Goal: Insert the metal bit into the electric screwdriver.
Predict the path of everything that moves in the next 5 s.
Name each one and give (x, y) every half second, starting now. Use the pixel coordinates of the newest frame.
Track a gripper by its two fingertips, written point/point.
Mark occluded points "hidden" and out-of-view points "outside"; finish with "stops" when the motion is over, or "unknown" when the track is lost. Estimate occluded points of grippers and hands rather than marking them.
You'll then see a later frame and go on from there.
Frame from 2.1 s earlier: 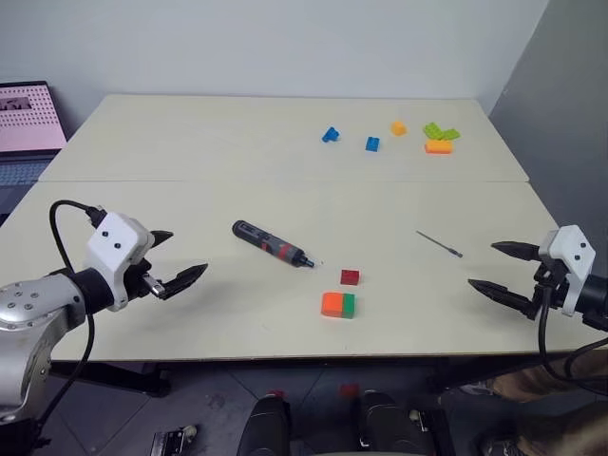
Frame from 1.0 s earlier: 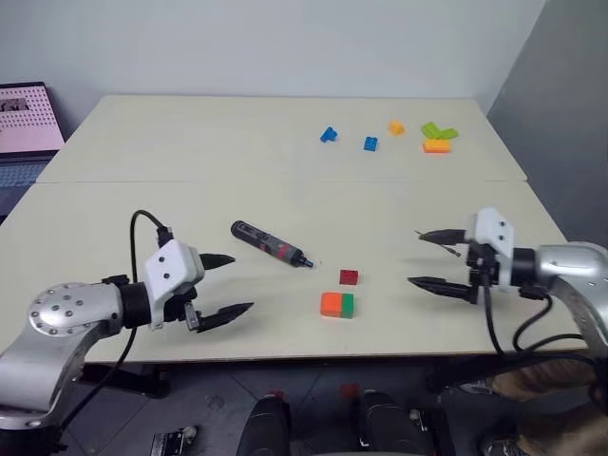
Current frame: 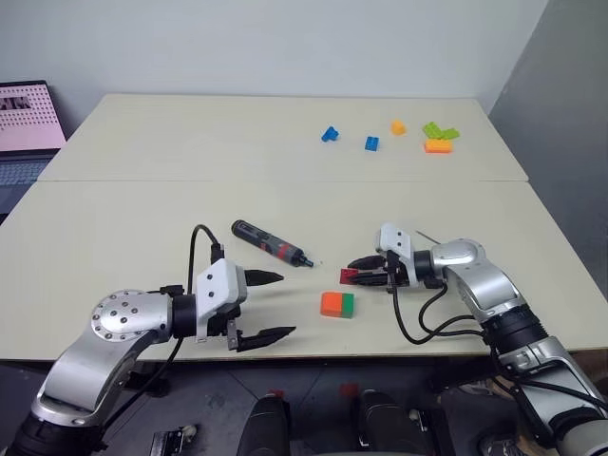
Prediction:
red toy block: (350, 277) (414, 251) (495, 221) (497, 228) (499, 231) (500, 233) (500, 233) (496, 231) (494, 230) (497, 231) (505, 235)
orange and green block: (338, 305) (338, 305) (338, 305) (338, 305) (338, 305) (339, 304) (341, 301) (452, 275) (521, 265) (517, 262) hidden
left gripper: (284, 277)/(296, 327) (306, 267)/(318, 318) (332, 256)/(343, 309) (314, 271)/(324, 322) (292, 287)/(299, 339) (282, 296)/(286, 350) (292, 292)/(297, 346) (325, 268)/(334, 323) (325, 249)/(336, 302) (282, 236)/(292, 286) (273, 235)/(270, 282)
right gripper: (347, 266)/(348, 278) (414, 245)/(412, 255) (497, 218)/(492, 228) (449, 239)/(445, 261) (387, 264)/(385, 299) (343, 287)/(342, 325) (343, 289)/(341, 310) (456, 269)/(449, 285) (513, 259)/(498, 276) (474, 247)/(452, 278) (428, 259)/(408, 303)

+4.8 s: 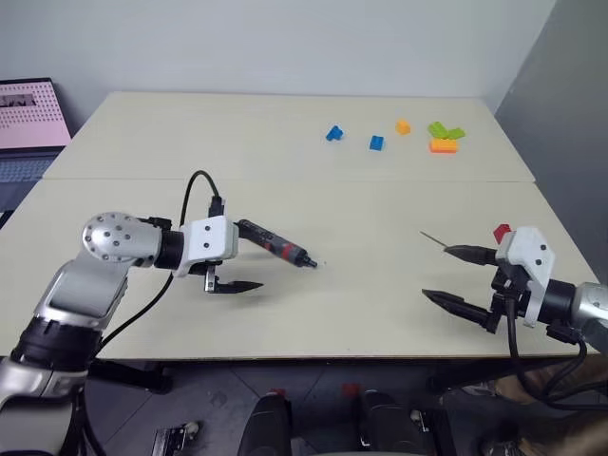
red toy block: (503, 234) (508, 237) (508, 237) (508, 237) (508, 237) hidden hidden hidden hidden hidden (486, 228)
orange and green block: hidden (526, 264) (526, 264) (526, 264) hidden hidden hidden (509, 257) (508, 256) stops
dark electric screwdriver: (275, 243) (279, 244) (279, 244) (282, 241) (296, 229) (339, 223) (340, 225) (327, 230) stops
thin metal bit: (444, 245) (448, 246) (448, 246) (448, 246) (448, 246) (442, 245) (438, 243) (435, 242) (433, 242) (430, 241) (419, 227)
left gripper: (257, 233)/(264, 284) (291, 239)/(278, 278) (299, 244)/(289, 274) (304, 243)/(301, 265) (319, 216)/(322, 235) (352, 194)/(364, 207) (346, 195)/(360, 206) (329, 203)/(344, 215) stops
right gripper: (444, 250)/(422, 291) (413, 270)/(396, 316) (419, 275)/(401, 321) (425, 277)/(405, 324) (429, 265)/(409, 313) (415, 227)/(396, 276) (406, 219)/(389, 269) (427, 208)/(406, 247) (435, 216)/(417, 240) (434, 231)/(426, 243) (416, 223)/(414, 228)

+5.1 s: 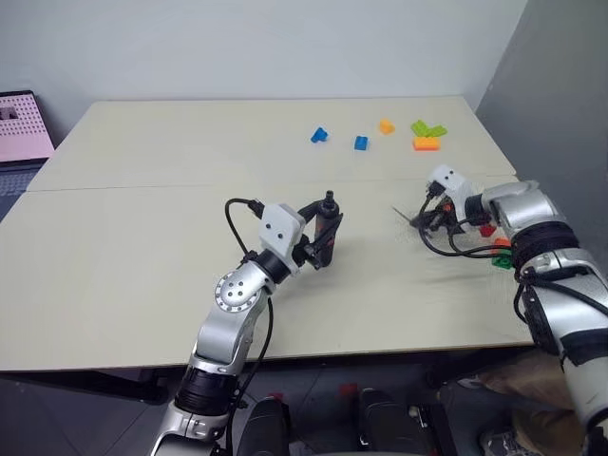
dark electric screwdriver: (326, 230) (319, 226) (318, 219) (318, 213) (318, 208) stops
thin metal bit: (416, 223) (372, 135) (349, 113) (337, 104) (325, 95) (311, 117) (313, 126) (317, 130) (315, 129) (313, 131) (311, 133)
left gripper: (328, 202)/(344, 214) (317, 199)/(334, 208) (314, 190)/(333, 199) (314, 184)/(332, 193) (313, 178)/(332, 186) stops
right gripper: (411, 220)/(410, 224) (371, 138)/(370, 142) (347, 116)/(345, 120) (336, 106)/(333, 110) (325, 97)/(321, 101) (312, 117)/(308, 121) (314, 125)/(310, 129) (318, 130)/(314, 132) (316, 128)/(312, 131) (314, 130)/(310, 133) (312, 132)/(308, 136)

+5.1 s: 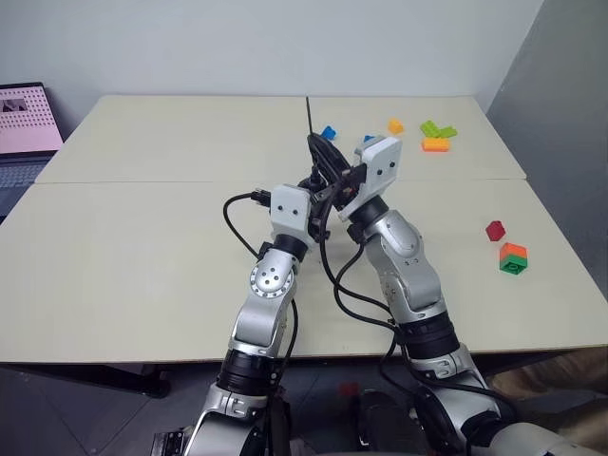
dark electric screwdriver: (316, 208) (317, 208) (317, 208) (317, 208) (320, 212) (337, 231) (345, 242) (344, 243) (343, 244) stops
thin metal bit: (311, 134) (315, 110) (318, 112) (323, 110) (329, 107) (338, 107) (345, 113) (351, 116) (352, 124) (351, 135) (350, 146)
left gripper: (310, 178)/(329, 186) (312, 178)/(331, 186) (312, 178)/(331, 186) (311, 178)/(331, 186) (315, 181)/(334, 191) (337, 200)/(354, 215) (348, 212)/(363, 230) (346, 215)/(362, 232) (345, 216)/(360, 234) stops
right gripper: (312, 133)/(308, 137) (316, 111)/(313, 115) (319, 113)/(315, 117) (324, 111)/(319, 114) (328, 109)/(324, 112) (337, 110)/(333, 114) (344, 116)/(340, 121) (348, 120)/(345, 125) (350, 127)/(347, 132) (349, 137)/(346, 142) (348, 147)/(344, 152)

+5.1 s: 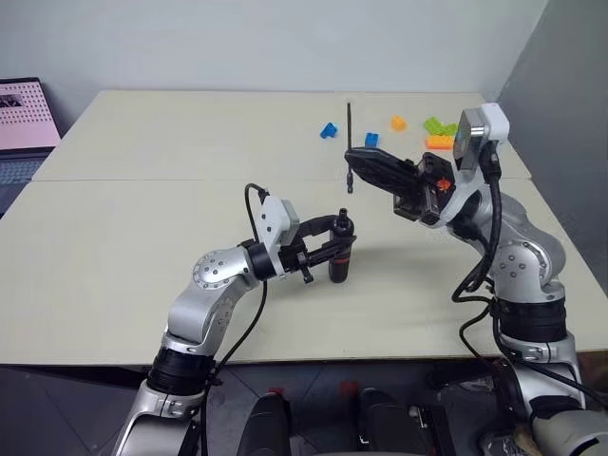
thin metal bit: (350, 148) (347, 154) (343, 168) (339, 177) (340, 182) (341, 186) (340, 191) (340, 194) (340, 196) (342, 199) (346, 198)
right gripper: (348, 149)/(344, 154) (345, 156)/(342, 161) (341, 169)/(338, 173) (337, 176)/(334, 180) (339, 179)/(335, 184) (340, 183)/(336, 188) (339, 188)/(336, 194) (339, 191)/(335, 196) (340, 197)/(337, 202) (338, 204)/(337, 216) (346, 202)/(347, 229)

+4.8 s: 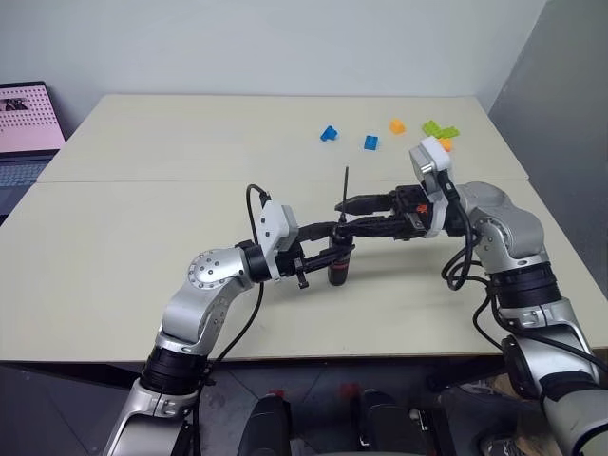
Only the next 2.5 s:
dark electric screwdriver: (340, 252) (342, 251) (337, 243) (312, 222) (316, 228) (314, 232)
thin metal bit: (344, 199) (348, 197) (353, 188) (354, 192) (372, 235) (371, 248)
left gripper: (342, 225)/(355, 246) (344, 224)/(358, 244) (342, 216)/(356, 235) (324, 202)/(333, 221) (330, 221)/(330, 243) (332, 223)/(332, 253)
right gripper: (334, 207)/(335, 228) (364, 194)/(364, 230) (394, 184)/(389, 229) (428, 191)/(411, 239) (433, 226)/(420, 275) (433, 232)/(421, 280)

